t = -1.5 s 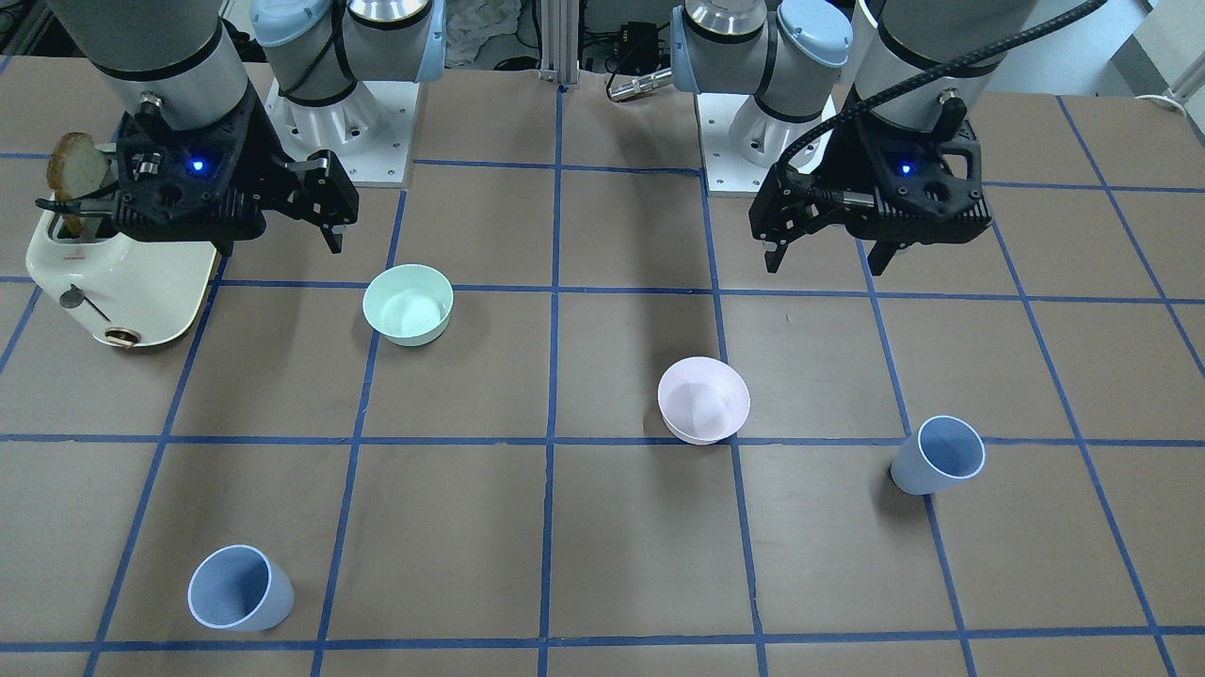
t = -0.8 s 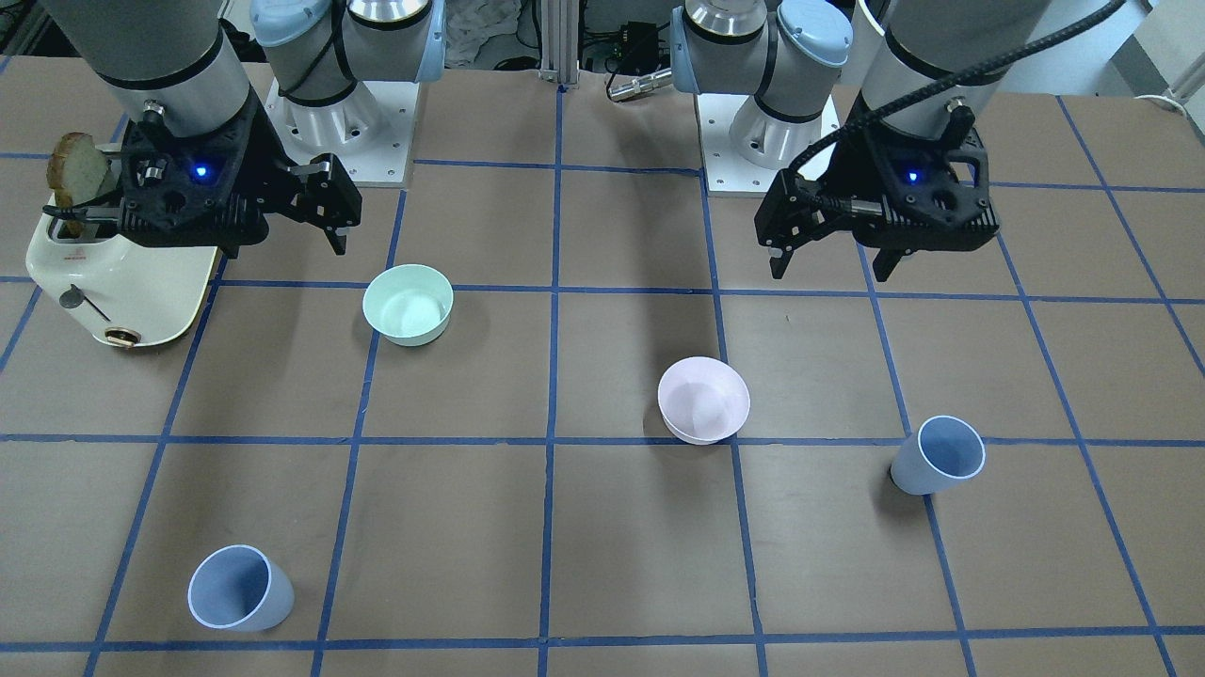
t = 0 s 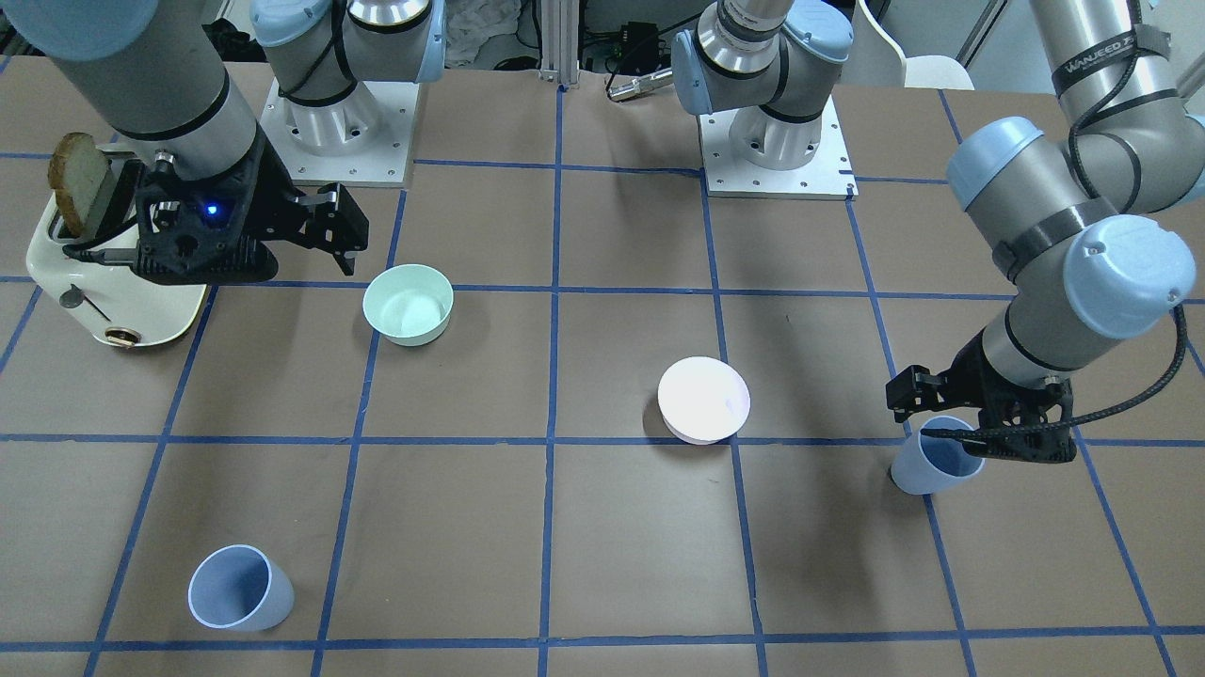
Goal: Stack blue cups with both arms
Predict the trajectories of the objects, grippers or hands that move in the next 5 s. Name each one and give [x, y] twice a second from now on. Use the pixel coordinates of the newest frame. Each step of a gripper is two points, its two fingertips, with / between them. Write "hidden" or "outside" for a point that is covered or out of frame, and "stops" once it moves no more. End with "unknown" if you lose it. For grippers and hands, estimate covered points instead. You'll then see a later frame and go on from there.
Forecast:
blue cup: [241, 589] [241, 589] [241, 589] [241, 588] [242, 585] [243, 583] [239, 577] [228, 556] [211, 511] [226, 503] [259, 501]
blue cup: [938, 455] [941, 458] [944, 460] [923, 471] [805, 514] [687, 556] [599, 577] [564, 569] [553, 566] [544, 567] [537, 568]
robot's left gripper: [975, 422]/[898, 416] [959, 440]/[888, 433] [932, 444]/[906, 441] [932, 464]/[929, 463] [843, 527]/[840, 527] [672, 575]/[669, 576] [555, 569]/[551, 571] [533, 564]/[529, 564] [522, 561]/[518, 562] [517, 560]/[512, 561] [550, 552]/[487, 565]
robot's right gripper: [348, 268]/[254, 272] [287, 391]/[183, 396] [215, 566]/[105, 581] [206, 613]/[106, 625] [227, 598]/[136, 609] [236, 585]/[176, 592] [216, 576]/[211, 577] [200, 567]/[195, 568] [177, 514]/[172, 514] [190, 508]/[185, 508] [208, 502]/[202, 503]

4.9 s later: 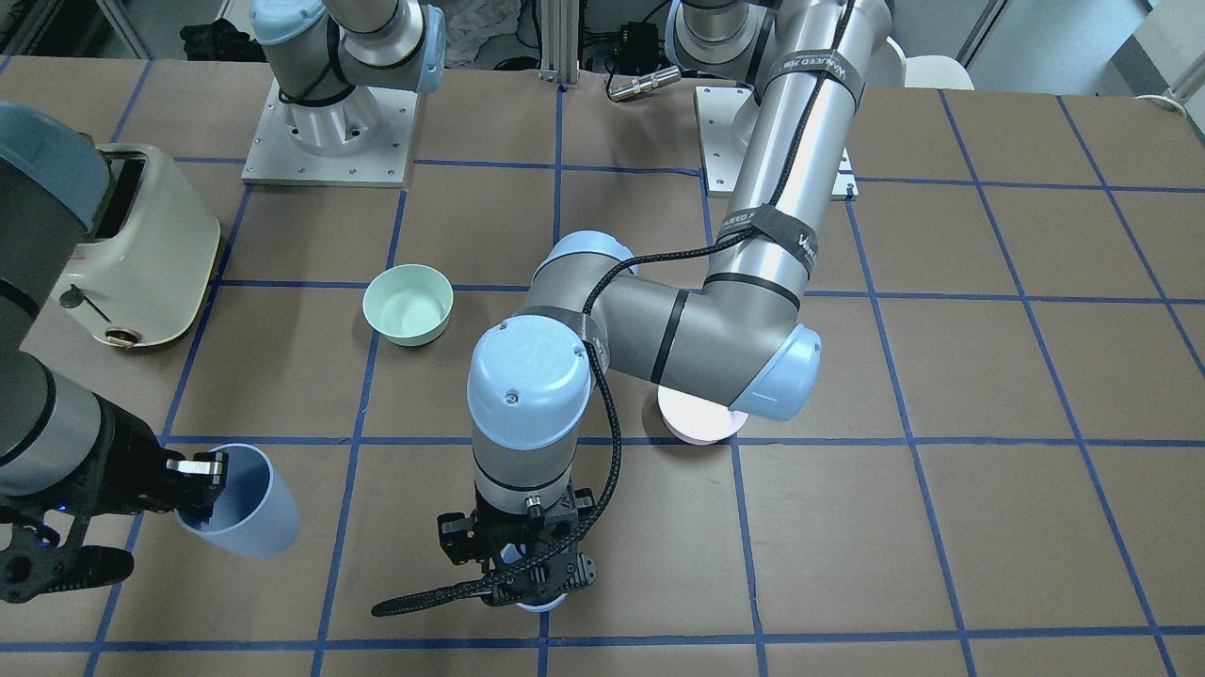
blue cup: [241, 500] [324, 503] [406, 506] [489, 509] [519, 519] [539, 527] [538, 530] [537, 539] [538, 548] [540, 557] [538, 558]
robot's left gripper: [542, 554]/[489, 565] [591, 506]/[496, 522] [733, 343]/[633, 350] [813, 214]/[721, 216] [830, 225]/[740, 223] [847, 252]/[753, 246] stops
robot's right gripper: [208, 506]/[202, 507] [251, 478]/[245, 479] [343, 478]/[338, 478] [453, 505]/[448, 504] [499, 518]/[494, 518] [503, 523]/[498, 522] [501, 529]/[496, 528] [499, 537]/[495, 536] [497, 545]/[491, 544] [524, 559]/[450, 547] [451, 524]/[355, 510]

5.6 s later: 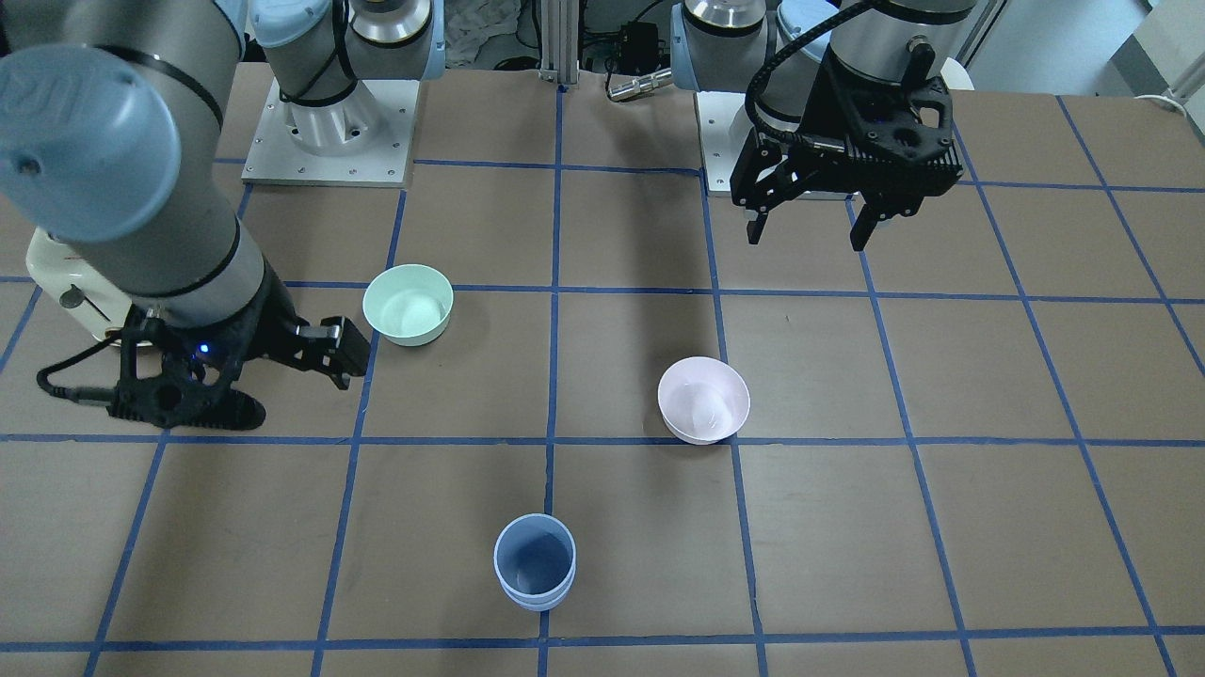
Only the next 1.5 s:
robot's right gripper: [343, 372]/[244, 363] [348, 321]/[253, 313] [349, 302]/[254, 295] [345, 286]/[249, 279]

